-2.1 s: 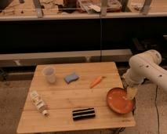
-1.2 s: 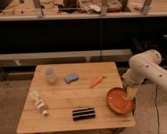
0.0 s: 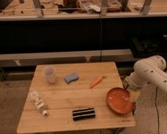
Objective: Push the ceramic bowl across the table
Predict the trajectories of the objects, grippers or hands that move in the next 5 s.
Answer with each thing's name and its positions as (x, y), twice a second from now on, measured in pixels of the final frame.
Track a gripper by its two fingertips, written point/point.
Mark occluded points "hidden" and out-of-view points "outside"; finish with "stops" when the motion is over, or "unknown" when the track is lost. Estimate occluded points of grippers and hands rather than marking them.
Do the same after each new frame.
robot's right gripper: (131, 99)/(126, 80) (131, 102)/(126, 83) (131, 103)/(126, 84) (130, 104)/(125, 85) (129, 105)/(125, 86) (129, 105)/(124, 86) (128, 106)/(123, 87) (128, 106)/(122, 87) (127, 106)/(122, 88) (127, 107)/(121, 88) (126, 107)/(120, 88)

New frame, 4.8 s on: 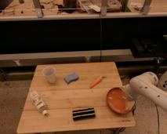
robot's right gripper: (126, 107)/(121, 88) (126, 107)/(120, 89) (126, 107)/(120, 89) (126, 108)/(119, 89) (124, 104)/(120, 93) (123, 101)/(121, 96) (122, 101)/(120, 96) (122, 102)/(120, 97) (122, 102)/(120, 97) (121, 102)/(119, 97) (121, 102)/(118, 97)

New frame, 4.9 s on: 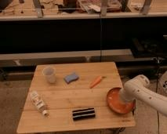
robot's right gripper: (121, 102)/(119, 97) (121, 102)/(118, 98) (120, 102)/(117, 98) (120, 103)/(117, 98) (120, 103)/(117, 98) (119, 103)/(116, 98) (118, 103)/(115, 99) (118, 103)/(115, 99) (117, 103)/(114, 99) (117, 103)/(113, 99) (116, 104)/(113, 100)

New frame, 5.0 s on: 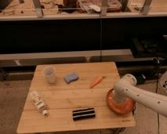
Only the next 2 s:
robot's right gripper: (116, 104)/(113, 100) (115, 104)/(112, 100) (115, 104)/(111, 100) (114, 104)/(110, 101) (113, 105)/(109, 101)

